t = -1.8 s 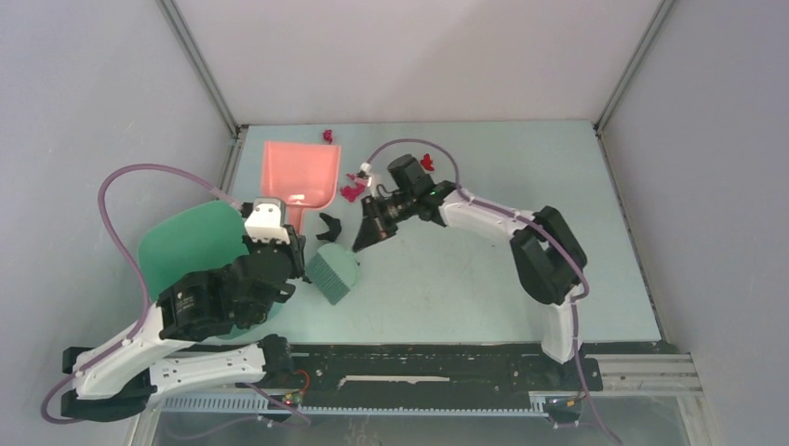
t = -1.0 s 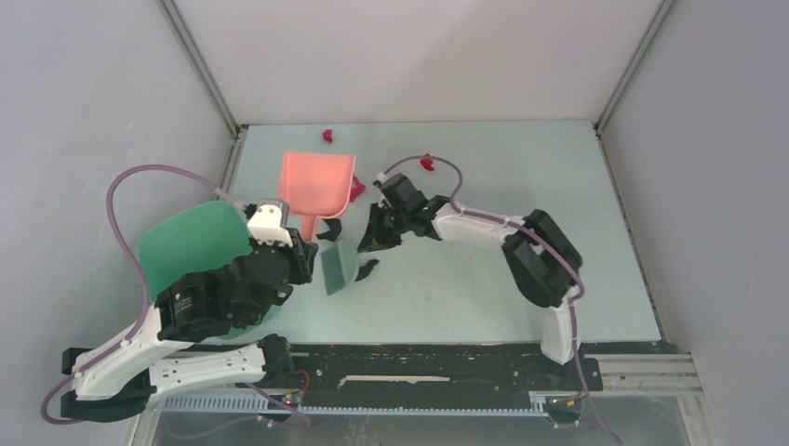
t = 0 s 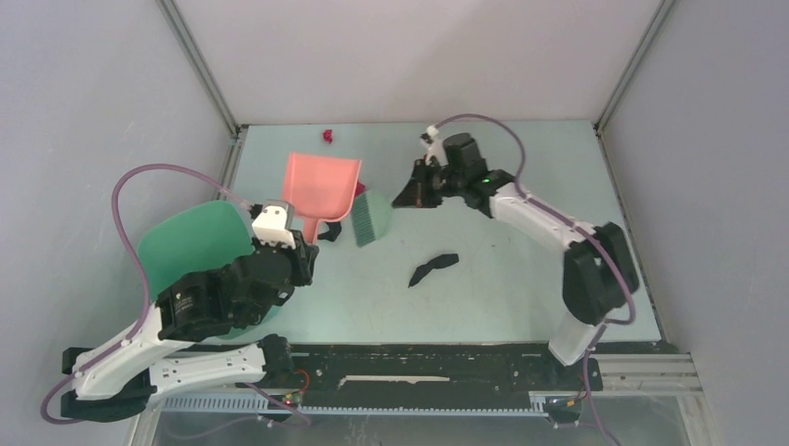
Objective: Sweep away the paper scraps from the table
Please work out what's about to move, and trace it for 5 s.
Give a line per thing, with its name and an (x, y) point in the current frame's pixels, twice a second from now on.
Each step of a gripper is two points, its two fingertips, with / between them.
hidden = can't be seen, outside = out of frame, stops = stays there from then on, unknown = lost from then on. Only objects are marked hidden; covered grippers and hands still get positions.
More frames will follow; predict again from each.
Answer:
pink dustpan: (320, 191) (329, 195) (332, 195) (341, 197) (312, 199) (299, 198) (302, 198) (327, 205) (363, 232) (380, 289) (389, 319)
green hand brush: (375, 216) (343, 212) (390, 234) (426, 227) (386, 194) (351, 157) (351, 169) (401, 211) (446, 228) (476, 220) (491, 220)
long black paper scrap: (433, 267) (433, 267) (433, 267) (433, 267) (433, 267) (433, 267) (433, 267) (433, 267) (444, 285) (448, 291) (448, 291)
crumpled black paper scrap: (329, 228) (329, 228) hidden (407, 246) (407, 246) (407, 246) (407, 246) (410, 256) (423, 274) (428, 280) (428, 280)
large magenta paper scrap: (353, 189) hidden hidden hidden (353, 189) (353, 189) hidden hidden (459, 259) stops
robot's left gripper: (310, 245)/(318, 246) (315, 248)/(323, 249) (317, 248)/(325, 249) (325, 251)/(333, 252) (309, 258)/(316, 258) (293, 252)/(301, 252) (297, 251)/(305, 251) (310, 256)/(317, 257) (334, 270)/(341, 273) (344, 314)/(350, 318) (352, 337)/(357, 341)
robot's right gripper: (396, 203)/(397, 204) (351, 206)/(351, 207) (404, 223)/(405, 224) (450, 218)/(451, 218) (412, 171)/(413, 169) (365, 162)/(365, 161) (344, 186)/(344, 185) (393, 223)/(392, 222) (454, 236)/(453, 235) (491, 215)/(491, 213) (505, 214)/(506, 213)

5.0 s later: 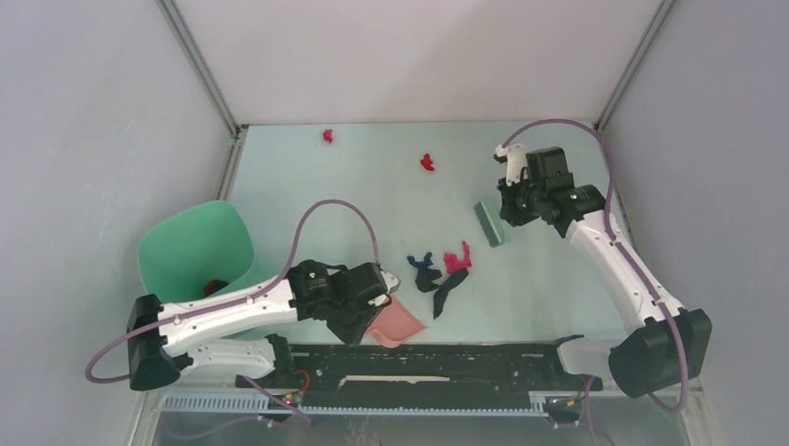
pink dustpan: (390, 322) (405, 322) (411, 320) (412, 317) (406, 320) (411, 319) (418, 309) (417, 302) (412, 306) (406, 310) (398, 311)
green hand brush: (492, 221) (441, 216) (425, 253) (434, 242) (465, 232) (457, 259) (441, 258) (444, 243) (448, 250) (445, 254) (425, 254)
long black paper scrap: (448, 291) (448, 291) (448, 289) (449, 288) (449, 288) (436, 301) (426, 300) (424, 290) (417, 296) (411, 299) (405, 298)
crumpled black paper scrap: (428, 280) (428, 280) (425, 300) (423, 306) (421, 304) (414, 310) (410, 307) (409, 297) hidden hidden hidden
blue paper scrap: (420, 261) (420, 261) (428, 286) (430, 294) (428, 293) hidden hidden hidden hidden (391, 268) (392, 269)
large magenta paper scrap: (459, 259) (459, 259) (459, 259) (459, 259) (459, 259) (438, 282) (421, 293) (420, 286) hidden hidden hidden
robot's left gripper: (352, 337)/(357, 342) (366, 341)/(371, 345) (374, 342)/(379, 346) (373, 339)/(379, 343) (362, 340)/(368, 345) (369, 338)/(374, 343) (382, 328)/(387, 333) (371, 325)/(376, 329) (366, 330)/(371, 335) (369, 335)/(374, 339) (366, 343)/(372, 346)
robot's right gripper: (503, 214)/(505, 214) (450, 210)/(451, 209) (420, 249)/(421, 248) (433, 235)/(434, 235) (485, 213)/(486, 212) (459, 246)/(460, 245) (449, 256)/(450, 256) (463, 220)/(464, 219) (475, 230)/(476, 229) (447, 241)/(448, 240) (421, 236)/(422, 235)

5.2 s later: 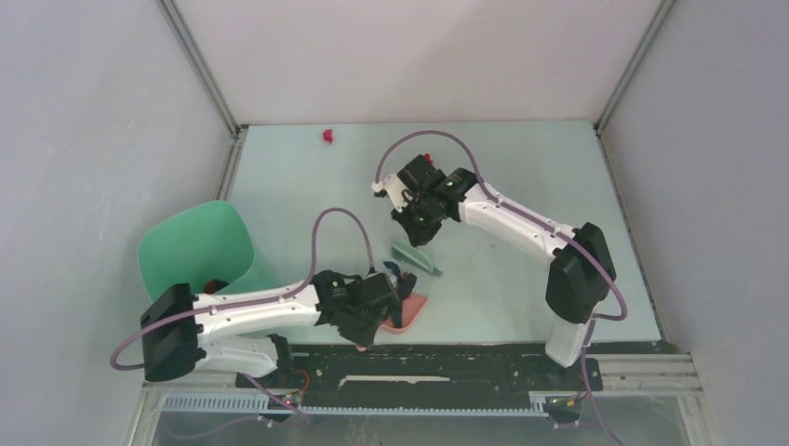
pink dustpan: (396, 310) (400, 303) (408, 294) (409, 305) (414, 304) (417, 289) (414, 296) (413, 303) (417, 294) (422, 280) (418, 271)
green hand brush: (417, 255) (417, 264) (435, 244) (439, 248) (427, 261) (437, 251) (443, 244) (434, 253) (435, 250) (445, 232) (476, 236)
long black paper scrap: (402, 297) (408, 296) (419, 285) (420, 294) (419, 298) (421, 282) (421, 288) (418, 298) (423, 292) (430, 281) (429, 273)
blue paper scrap: (392, 269) hidden (412, 267) (413, 267) (415, 276) (413, 264) (420, 266) (420, 270) (422, 271) (427, 262) (424, 254)
large magenta paper scrap: hidden (408, 308) (423, 288) (424, 296) (423, 309) (423, 293) hidden hidden hidden (428, 290) (425, 286)
robot's left gripper: (363, 342)/(369, 345) (365, 336)/(371, 339) (375, 330)/(381, 333) (374, 338)/(380, 342) (379, 335)/(384, 339) (380, 325)/(385, 329) (380, 328)/(386, 332) (375, 335)/(381, 339) (382, 331)/(387, 335) (389, 319)/(395, 323) (388, 314)/(394, 318)
robot's right gripper: (414, 243)/(415, 242) (416, 258)/(416, 257) (444, 227)/(445, 226) (452, 224)/(453, 223) (430, 247)/(431, 246) (443, 235)/(444, 234) (451, 228)/(452, 227) (442, 232)/(444, 231) (437, 240)/(438, 239) (450, 216)/(451, 215) (509, 230)/(510, 229)

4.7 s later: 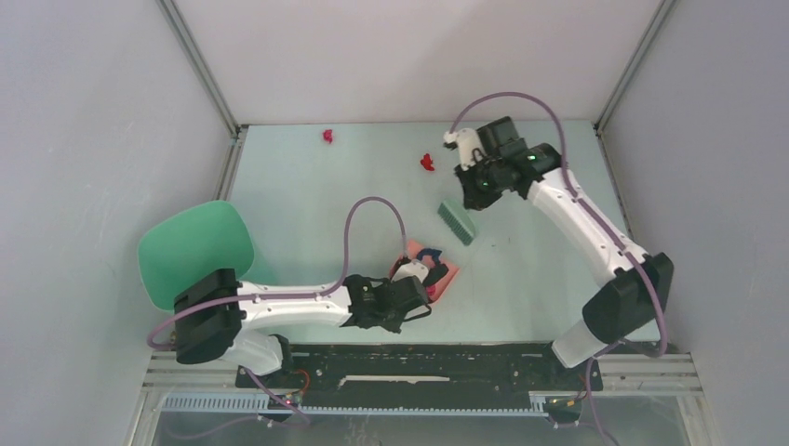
pink dustpan: (423, 274) (415, 270) (393, 251) (358, 227) (312, 207) (251, 198) (229, 209) (221, 219) (230, 224) (231, 224) (228, 204)
green hand brush: (460, 218) (486, 248) (494, 258) stops
long black paper scrap: (433, 276) (427, 271) (406, 253) (373, 228) (331, 204) (266, 192) (225, 212) (205, 230) (221, 237) hidden hidden
crumpled black paper scrap: hidden (401, 267) (384, 257) (355, 239) (317, 222) (250, 217) (226, 230) (219, 241) (232, 245) hidden hidden
blue paper scrap: (428, 257) (422, 252) (399, 232) (361, 205) (314, 182) (242, 179) (206, 205) (190, 227) hidden hidden hidden
large magenta paper scrap: (429, 288) (423, 284) (403, 266) (372, 241) (332, 219) (274, 208) (233, 212) (212, 218) (219, 223) hidden hidden
robot's left gripper: (392, 315)/(397, 319) (391, 312)/(397, 315) (382, 296)/(389, 298) (347, 283)/(355, 283) (316, 264)/(324, 264) (283, 257)/(289, 254) (265, 257)/(269, 253) (266, 256)/(267, 251) (279, 252)/(277, 246) (276, 244)/(272, 238) (271, 241)/(268, 235)
robot's right gripper: (469, 205)/(470, 204) (517, 240)/(519, 240) (511, 244)/(512, 244) stops

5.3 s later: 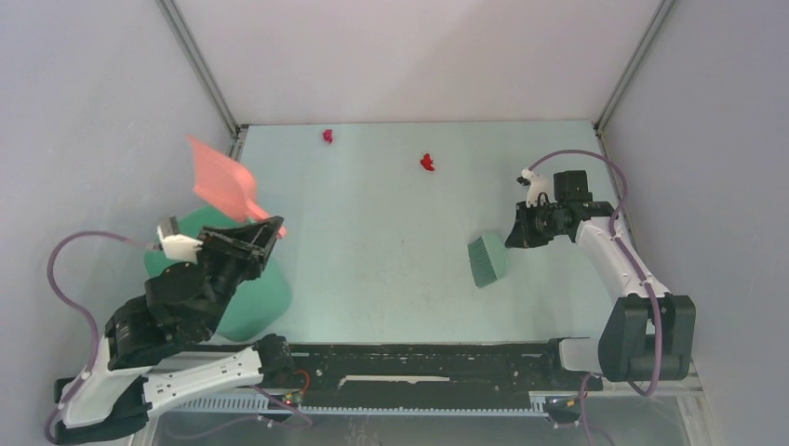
pink dustpan: (226, 184) (393, 191) (387, 261) (389, 282) (383, 294) (386, 292) (390, 290) (392, 288) (393, 289) stops
green hand brush: (489, 256) (494, 244) (475, 178) (448, 137) (395, 112) (341, 121) (334, 142) (340, 162) (344, 163) (338, 149) (341, 156)
robot's left gripper: (281, 222)/(282, 217) (383, 250)/(391, 251) (359, 307)/(366, 310) (362, 321)/(368, 324) (354, 333)/(360, 335) (358, 332)/(364, 334) (360, 331)/(367, 333) (364, 329)/(370, 331) (362, 329)/(368, 332) (365, 333)/(371, 336) (366, 335)/(372, 337)
robot's right gripper: (507, 244)/(508, 244) (509, 231)/(510, 231) (481, 171)/(482, 170) (457, 137)/(458, 136) (398, 119)/(398, 117) (355, 131)/(355, 130) (347, 152)/(346, 151) (351, 170)/(350, 169) (365, 163)/(364, 162) (349, 138)/(349, 137) (353, 164)/(353, 163)

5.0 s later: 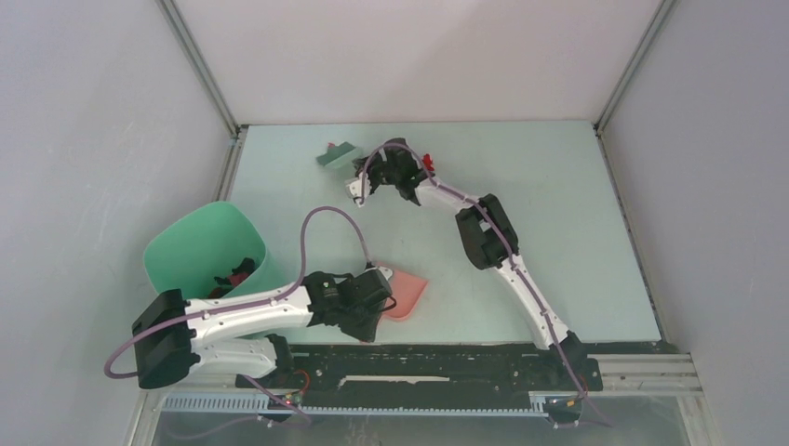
pink dustpan: (397, 294) (376, 291) (362, 293) (360, 298) (362, 300) (376, 304) (386, 308) (395, 297) (396, 287) (393, 280) (391, 288)
green hand brush: (341, 158) (369, 169) (371, 149) (351, 158) (407, 196) (431, 166) (440, 131) (422, 150) (421, 152) (417, 157) (398, 185)
small magenta paper scrap: (332, 148) (345, 158) (345, 157) hidden hidden (398, 222) stops
red paper scrap: (427, 161) hidden hidden (427, 161) hidden (427, 161) (427, 162) (426, 164) (425, 165) (421, 171) (403, 202)
robot's left gripper: (366, 335)/(372, 337) (352, 335)/(358, 337) (341, 341)/(347, 342) (339, 343)/(346, 344) (340, 343)/(347, 344) (342, 340)/(349, 343) (356, 342)/(363, 344) (369, 330)/(375, 332) (366, 324)/(377, 328) stops
robot's right gripper: (354, 164)/(353, 163) (398, 199)/(397, 198) (385, 156)/(385, 155) (355, 160)/(355, 159) (401, 198)/(400, 197) (463, 160)/(463, 158) (442, 128)/(442, 126) (429, 157)/(429, 156) (430, 154)/(430, 153) (426, 161)/(427, 160) (402, 195)/(402, 194)

